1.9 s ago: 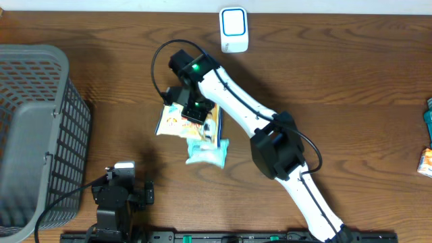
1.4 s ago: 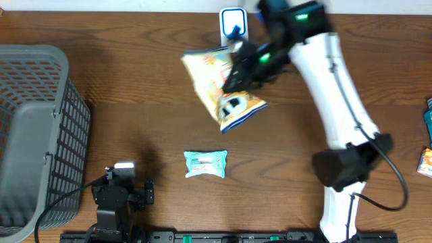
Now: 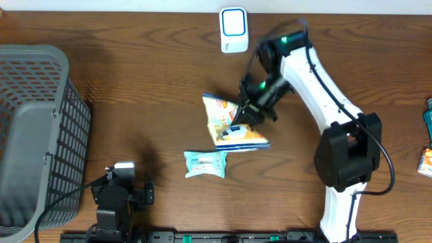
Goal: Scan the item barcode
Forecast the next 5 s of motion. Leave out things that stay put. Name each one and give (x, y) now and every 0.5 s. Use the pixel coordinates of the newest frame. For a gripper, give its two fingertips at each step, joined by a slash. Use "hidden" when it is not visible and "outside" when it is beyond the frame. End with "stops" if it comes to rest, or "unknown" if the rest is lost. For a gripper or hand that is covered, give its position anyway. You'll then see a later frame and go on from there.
yellow snack bag: (232, 126) (233, 122) (251, 124) (269, 129) (275, 133) (280, 136) (281, 135) (279, 131) (283, 141) (282, 143) (279, 140)
robot's right gripper: (233, 129)/(233, 129) (227, 123)/(227, 123) (263, 124)/(263, 124) (264, 120)/(290, 128) (274, 112)/(274, 112) (277, 145)/(277, 145) (268, 125)/(268, 125) (273, 133)/(273, 133) (282, 134)/(282, 134) (280, 158)/(280, 158) (271, 130)/(271, 130)

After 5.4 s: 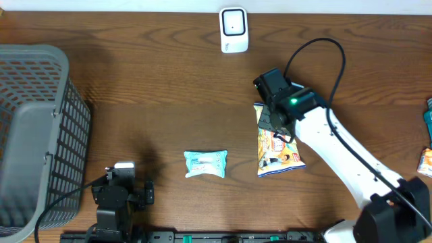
yellow snack bag: (277, 138) (277, 138) (279, 138) (279, 137) (277, 138) (274, 138) (256, 138) (232, 142) (221, 146) (212, 149) (217, 144)
robot's right gripper: (278, 124)/(278, 124) (278, 123)/(278, 123) (279, 132)/(279, 132) (270, 124)/(270, 124) (248, 126)/(282, 125) (254, 142)/(280, 137) (272, 140)/(272, 140) (218, 143)/(218, 143) (221, 151)/(221, 151) (215, 155)/(215, 155) (221, 146)/(221, 146)

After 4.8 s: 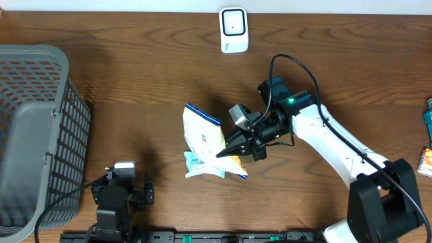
yellow snack bag: (211, 143) (226, 146) (239, 148) (239, 148) (241, 138) (255, 111) (254, 85) (252, 59) (250, 45) (248, 49) (267, 53)
robot's right gripper: (216, 152)/(216, 152) (230, 147)/(230, 147) (244, 161)/(244, 161) (244, 161)/(244, 161) (239, 138)/(239, 138) (255, 112)/(255, 112) (252, 74)/(252, 74) (245, 43)/(245, 43) (237, 39)/(237, 39) (239, 50)/(239, 50) (244, 60)/(244, 60)

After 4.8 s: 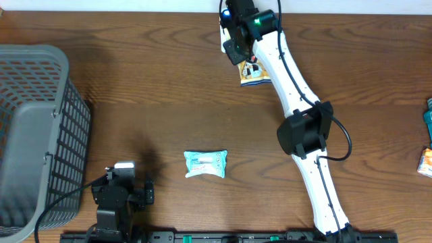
yellow snack bag: (249, 53) (293, 52) (356, 64) (403, 92) (405, 90) stops
robot's right gripper: (240, 54)/(240, 54) (268, 59)/(268, 59) (357, 54)/(357, 54) (408, 88)/(408, 88) (414, 81)/(414, 81) (411, 74)/(425, 82) (339, 32)/(361, 51) (273, 71)/(300, 77) (221, 129)/(250, 105) (211, 161)/(238, 141) (197, 171)/(223, 150)

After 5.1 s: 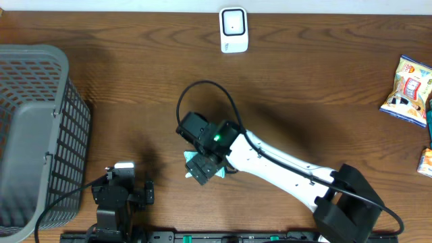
light teal wipes packet: (205, 164) (205, 164) hidden hidden hidden (203, 181) (207, 175) (213, 168) (219, 160) (222, 138) (224, 113)
robot's right gripper: (199, 173)/(225, 152) (204, 173)/(224, 150) (196, 187)/(205, 161) (204, 174)/(208, 159) (206, 164)/(206, 164) (202, 184)/(202, 184) (207, 176)/(207, 176) (218, 162)/(218, 162) (219, 159)/(219, 159) (219, 157)/(219, 157) (223, 147)/(223, 147)

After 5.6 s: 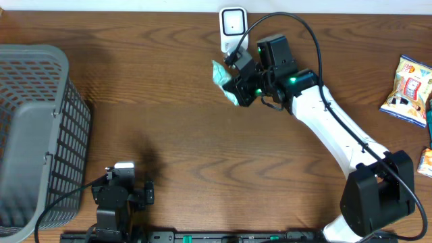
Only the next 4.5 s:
light teal wipes packet: (225, 82) (220, 37) (220, 20) (223, 16) (242, 17) (299, 43) (378, 104) (406, 133) (402, 136) (393, 134)
robot's right gripper: (225, 85)/(225, 85) (222, 45)/(222, 45) (222, 22)/(222, 22) (225, 20)/(225, 20) (238, 30)/(238, 30) (337, 35)/(337, 35) (387, 102)/(387, 102) (413, 136)/(413, 136) (406, 114)/(422, 128) (377, 56)/(413, 74)

